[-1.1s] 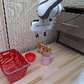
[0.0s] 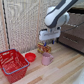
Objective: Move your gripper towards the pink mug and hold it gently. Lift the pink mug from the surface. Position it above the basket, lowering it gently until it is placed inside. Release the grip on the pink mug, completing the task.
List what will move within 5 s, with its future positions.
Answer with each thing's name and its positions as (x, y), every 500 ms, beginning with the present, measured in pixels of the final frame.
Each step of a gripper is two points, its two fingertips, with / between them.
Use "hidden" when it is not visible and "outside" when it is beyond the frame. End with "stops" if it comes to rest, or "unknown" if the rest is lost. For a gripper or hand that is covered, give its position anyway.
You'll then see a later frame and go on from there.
pink mug: (47, 59) (47, 59) (47, 59) (47, 59) (47, 59) (47, 57) (48, 54) (47, 46) (42, 41) (34, 41) (24, 42)
gripper: (53, 43)/(46, 45) (53, 47)/(47, 49) (54, 51)/(48, 53) (54, 54)/(48, 56) (53, 54)/(49, 56) (51, 55)/(51, 55) (52, 51)/(51, 51) (51, 42)/(51, 42) (46, 37)/(46, 38) (38, 36)/(38, 36) (29, 36)/(28, 37)

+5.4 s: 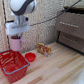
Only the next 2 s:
pink mug: (17, 43) (10, 52) (10, 60) (10, 63) (11, 66)
gripper: (20, 40)/(20, 40) (13, 49)/(13, 49) (12, 56)/(12, 56) (13, 60)/(12, 60) (14, 61)/(12, 62)

